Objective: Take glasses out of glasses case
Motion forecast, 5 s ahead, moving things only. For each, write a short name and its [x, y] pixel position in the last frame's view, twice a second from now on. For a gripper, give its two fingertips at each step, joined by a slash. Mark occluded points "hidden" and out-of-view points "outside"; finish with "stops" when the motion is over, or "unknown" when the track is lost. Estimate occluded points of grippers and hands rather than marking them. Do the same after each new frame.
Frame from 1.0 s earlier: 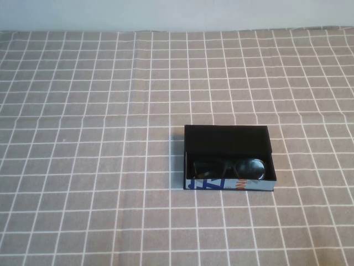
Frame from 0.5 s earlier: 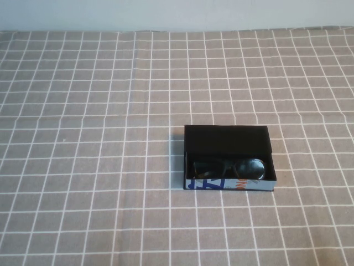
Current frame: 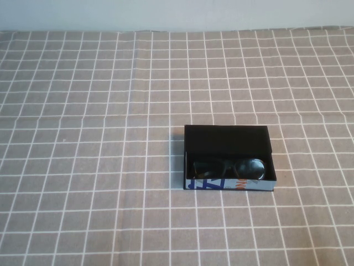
robot's right gripper: outside outside outside outside [289, 126]/[289, 126] [233, 161]/[239, 149] [226, 164]/[233, 150] [224, 169]/[231, 157] [225, 156]/[226, 156] [222, 169]/[226, 152] [224, 177]/[225, 175]

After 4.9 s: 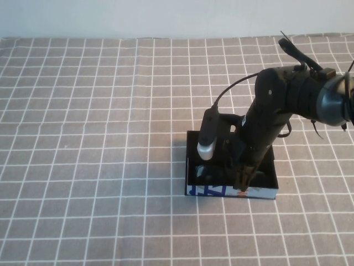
black-framed glasses: [230, 177] [242, 132] [281, 129] [312, 158] [308, 179] [307, 183] stops
robot's right gripper: [223, 178]/[225, 171] [226, 151]/[227, 149] [292, 95]/[294, 95] [311, 161]/[313, 162] [305, 175]/[310, 177] [324, 140]/[331, 142] outside outside outside outside outside

